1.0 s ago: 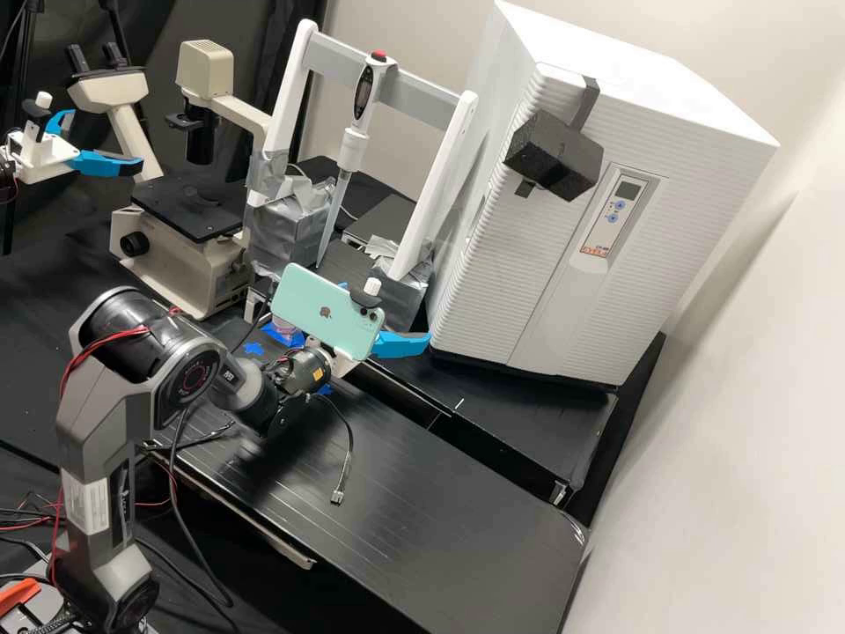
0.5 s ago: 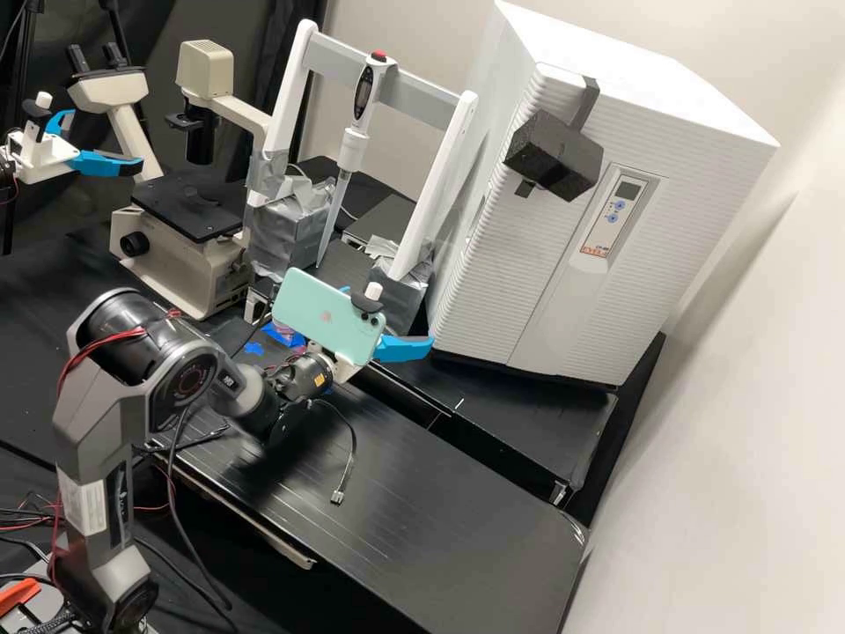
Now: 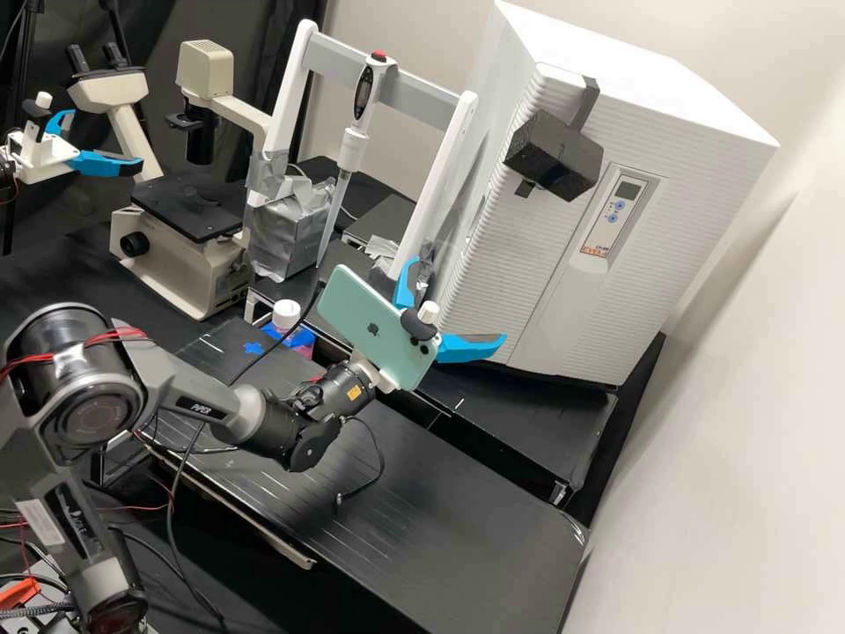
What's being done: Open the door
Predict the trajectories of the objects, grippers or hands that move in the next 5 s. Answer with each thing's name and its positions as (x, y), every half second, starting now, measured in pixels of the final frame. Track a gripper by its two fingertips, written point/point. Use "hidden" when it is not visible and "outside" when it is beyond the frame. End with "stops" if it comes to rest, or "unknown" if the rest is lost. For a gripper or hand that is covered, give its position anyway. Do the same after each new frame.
white incubator door: (594, 235) (594, 235) (594, 235) (594, 235) (594, 235) (594, 235) (594, 235) (594, 235) (598, 239) (609, 253) (616, 265)
right gripper: (506, 337)/(420, 258) (532, 287)/(440, 213) (536, 279)/(450, 210) (539, 272)/(461, 208) (537, 268)/(475, 215) (529, 257)/(487, 221) (522, 249)/(493, 225) (518, 248)/(491, 225) (518, 255)/(494, 235) (523, 285)/(503, 266) (525, 321)/(511, 303)

